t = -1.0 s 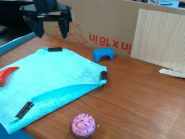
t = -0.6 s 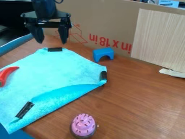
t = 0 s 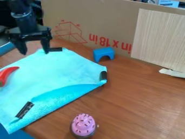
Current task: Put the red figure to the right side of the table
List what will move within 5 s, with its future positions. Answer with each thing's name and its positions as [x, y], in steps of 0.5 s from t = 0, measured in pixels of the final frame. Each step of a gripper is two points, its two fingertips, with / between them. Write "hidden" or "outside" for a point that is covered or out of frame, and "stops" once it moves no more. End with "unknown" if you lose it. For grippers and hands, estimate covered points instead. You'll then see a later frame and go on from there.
red toy chili pepper: [5, 75] [5, 75] [5, 75] [5, 75] [13, 75] [23, 75] [33, 74] [61, 80] [100, 91] [125, 97] [140, 102]
black robot gripper: [24, 55]/[47, 54] [11, 65]/[32, 65] [3, 71]/[22, 71] [0, 76]/[16, 77] [8, 77]/[23, 78] [17, 78]/[33, 78] [27, 78]/[43, 79] [54, 84]/[70, 85] [92, 94]/[109, 96] [116, 101]/[134, 103] [131, 105]/[149, 108]

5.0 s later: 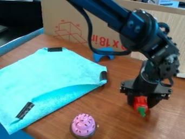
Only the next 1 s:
black robot gripper: [131, 105]/[149, 108] [106, 76]/[128, 77] [82, 46]/[107, 45]

